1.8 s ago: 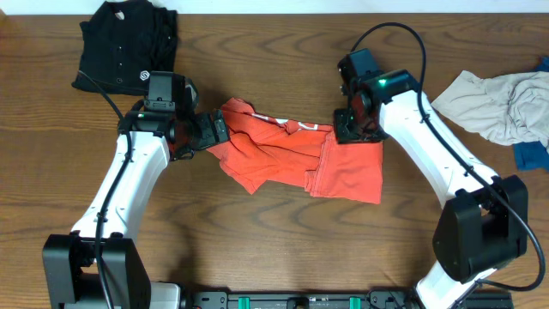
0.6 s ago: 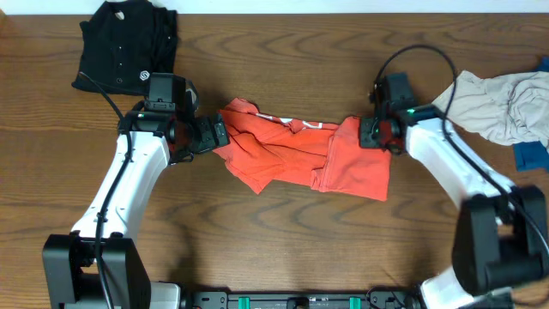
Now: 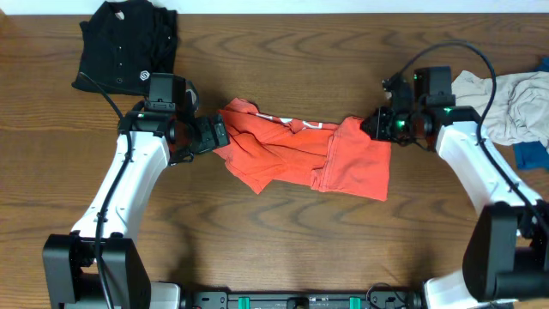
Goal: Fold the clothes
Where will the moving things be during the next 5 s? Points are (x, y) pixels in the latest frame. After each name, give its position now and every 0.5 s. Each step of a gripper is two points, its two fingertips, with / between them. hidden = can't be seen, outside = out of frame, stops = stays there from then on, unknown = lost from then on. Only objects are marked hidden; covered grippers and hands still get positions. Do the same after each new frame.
robot's left gripper: (193, 148)/(229, 136) (193, 148)/(229, 136) (193, 148)/(229, 136) (193, 149)/(229, 137) (193, 150)/(229, 138) (193, 150)/(229, 138) (193, 150)/(229, 138) (193, 150)/(229, 138) (193, 151)/(229, 138) (193, 144)/(230, 134) (200, 131)/(234, 124)
robot's right gripper: (361, 126)/(363, 127) (354, 145)/(357, 146) (352, 146)/(355, 147) (353, 149)/(357, 151) (338, 182)/(344, 183) (336, 182)/(341, 183) (340, 154)/(344, 155) (357, 142)/(366, 144) (356, 146)/(364, 149) (360, 116)/(381, 118) (359, 139)/(381, 140)

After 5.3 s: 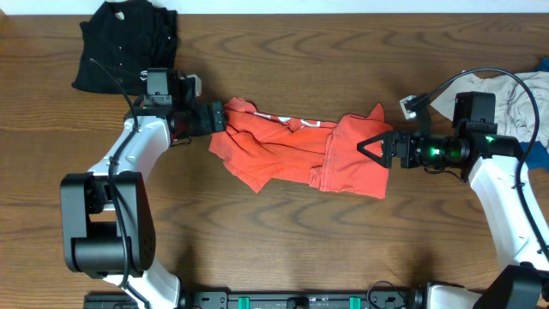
red T-shirt with white print: (305, 152) (305, 152) (305, 152) (305, 152) (300, 151) (275, 149) (262, 148) (257, 148) (256, 148) (257, 148) (263, 149)
robot's left gripper: (197, 123)/(230, 118) (211, 134)/(241, 129) (223, 148)/(250, 141) (234, 151)/(244, 148) (234, 152)/(234, 152) (201, 139)/(202, 139) (186, 135)/(217, 130) (165, 140)/(201, 129) (160, 144)/(193, 131) (183, 141)/(211, 129) (205, 149)/(221, 142)

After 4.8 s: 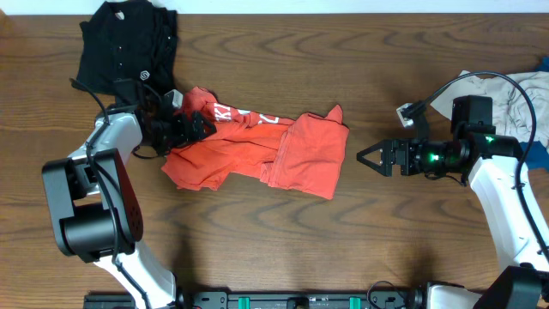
red T-shirt with white print: (258, 148) (271, 150) (260, 149) (262, 150) (280, 152) (294, 148) (306, 147) (310, 152) stops
robot's left gripper: (193, 142)/(217, 132) (220, 153)/(222, 152) (199, 141)/(202, 140) (231, 143)/(234, 143) (266, 150)/(269, 151) (282, 132)/(285, 133) (298, 142)/(304, 144) (305, 145)/(337, 170) (221, 122)/(265, 126) (133, 141)/(174, 119) (130, 148)/(169, 123)
robot's right gripper: (359, 155)/(381, 154) (359, 155)/(381, 154) (359, 156)/(382, 154) (359, 156)/(382, 154) (359, 157)/(382, 155) (352, 162)/(375, 159) (349, 164)/(373, 160) (349, 165)/(373, 161) (349, 162)/(373, 160) (300, 167)/(335, 160) (287, 182)/(323, 178)

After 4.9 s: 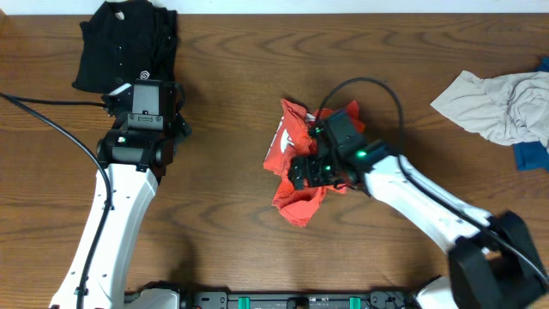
red T-shirt with white print: (311, 155) (311, 155) (312, 155) (318, 159) (321, 161) (321, 162) (322, 162) (322, 162) (332, 160) (344, 158) (355, 156)
robot's right gripper: (289, 177)/(325, 173) (304, 171)/(324, 170) (338, 150)/(338, 150) (358, 144)/(358, 145) (368, 155)/(377, 157) (379, 161)/(397, 165) (327, 152)/(349, 149) (302, 177)/(323, 169) (323, 170)/(324, 169) (340, 160)/(340, 160) (358, 151)/(358, 151)

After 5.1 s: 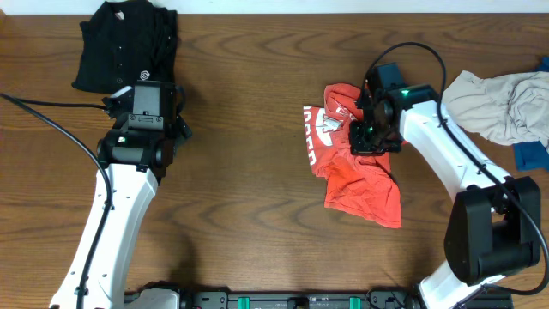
red T-shirt with white print: (356, 155) (365, 154) (374, 154) (375, 154) (376, 154) (376, 154) (376, 154) (375, 154) (379, 154) (386, 156) (393, 157)
robot's right gripper: (357, 151)/(357, 151) (376, 141)/(387, 142) (371, 136)/(388, 136) (335, 143)/(353, 138) (343, 143)/(361, 141) (344, 148)/(360, 147) (355, 149)/(355, 149) (376, 137)/(376, 137) (404, 135)/(404, 135) (444, 140)/(444, 140) (444, 139)/(471, 144)

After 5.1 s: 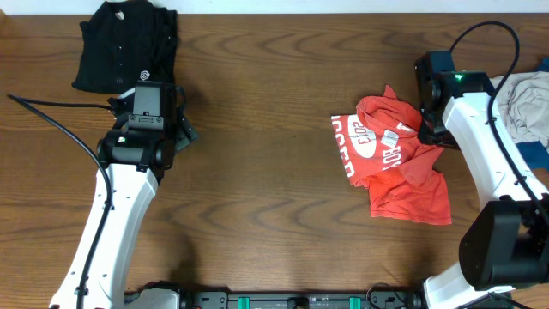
robot's right gripper: (441, 139)/(467, 144) (360, 127)/(385, 117) (367, 138)/(389, 126) (379, 133)/(399, 123) (381, 131)/(393, 125) (373, 135)/(386, 127) (372, 130)/(386, 122) (373, 128)/(387, 120) (381, 131)/(392, 125) (391, 125)/(391, 125) (411, 116)/(411, 116)

